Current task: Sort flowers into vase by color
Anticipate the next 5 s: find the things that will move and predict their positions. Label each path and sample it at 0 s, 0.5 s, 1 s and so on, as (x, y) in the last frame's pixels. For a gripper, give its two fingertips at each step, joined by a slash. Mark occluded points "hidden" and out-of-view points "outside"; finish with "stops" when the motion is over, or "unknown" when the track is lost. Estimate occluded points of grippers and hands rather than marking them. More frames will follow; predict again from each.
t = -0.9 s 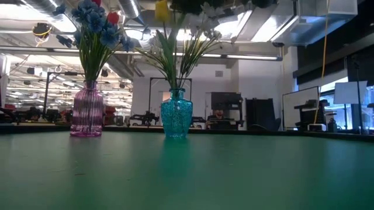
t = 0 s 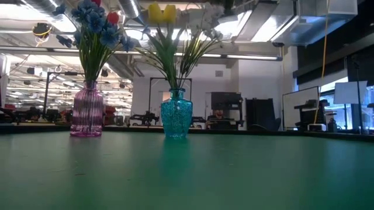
robot's left gripper: outside outside outside outside (63, 5)/outside (87, 25)/(74, 11) (96, 53)/(89, 44) stops
robot's right gripper: outside outside outside (263, 12)/(263, 14) (278, 24)/(278, 26) (282, 24)/(281, 25) (280, 46)/(279, 47) (300, 36)/(298, 38) (303, 63)/(302, 63) (320, 62)/(317, 62) (301, 57)/(300, 57)

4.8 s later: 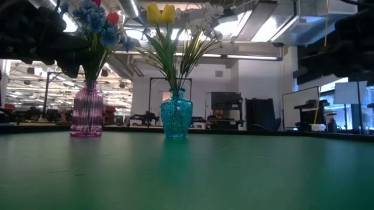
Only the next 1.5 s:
robot's right gripper: (306, 63)/(304, 63) (299, 50)/(298, 51) (294, 59)/(293, 60) (294, 49)/(294, 50)

